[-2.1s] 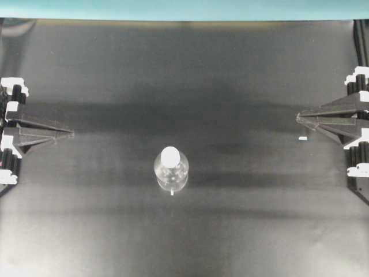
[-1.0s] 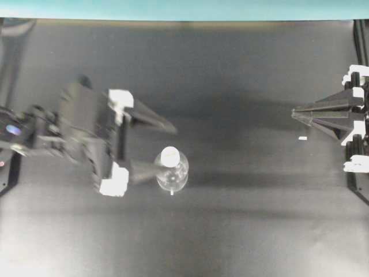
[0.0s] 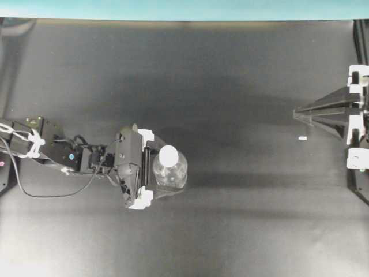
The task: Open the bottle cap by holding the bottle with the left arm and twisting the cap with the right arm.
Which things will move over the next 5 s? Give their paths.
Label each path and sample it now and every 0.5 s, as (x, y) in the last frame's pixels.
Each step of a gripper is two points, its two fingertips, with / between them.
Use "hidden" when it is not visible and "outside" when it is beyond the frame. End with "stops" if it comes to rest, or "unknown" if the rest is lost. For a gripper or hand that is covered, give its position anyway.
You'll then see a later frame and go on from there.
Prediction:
robot's right gripper: (300, 116)/(300, 111) (287, 140)/(288, 134) (227, 169)/(241, 134) (165, 159)/(193, 135) (158, 164)/(185, 139) (166, 161)/(180, 146) (172, 164)/(178, 145) (179, 167)/(168, 148) (178, 167)/(164, 149) (180, 167)/(166, 148) (180, 175)/(164, 133)

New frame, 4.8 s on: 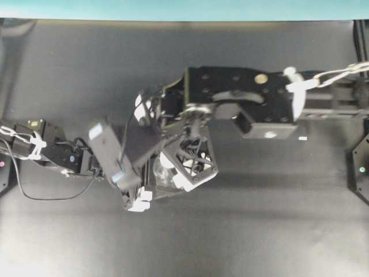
robot's right gripper: (182, 176)/(159, 140) (174, 172)/(185, 128) (156, 172)/(183, 138) (159, 170)/(183, 139) (166, 165)/(178, 148) (169, 168)/(170, 147) (180, 172)/(168, 154) (190, 172)/(172, 159) (192, 171)/(174, 158) (196, 184)/(166, 155) (193, 182)/(173, 140)

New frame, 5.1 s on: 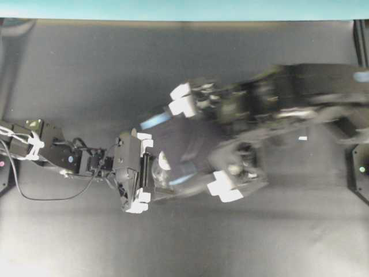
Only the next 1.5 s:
robot's left gripper: (182, 165)/(181, 195) (181, 163)/(180, 198) (179, 160)/(178, 195) (182, 156)/(181, 191)
robot's right gripper: (198, 180)/(178, 137) (227, 169)/(219, 120) (279, 161)/(272, 114) (310, 165)/(303, 123)

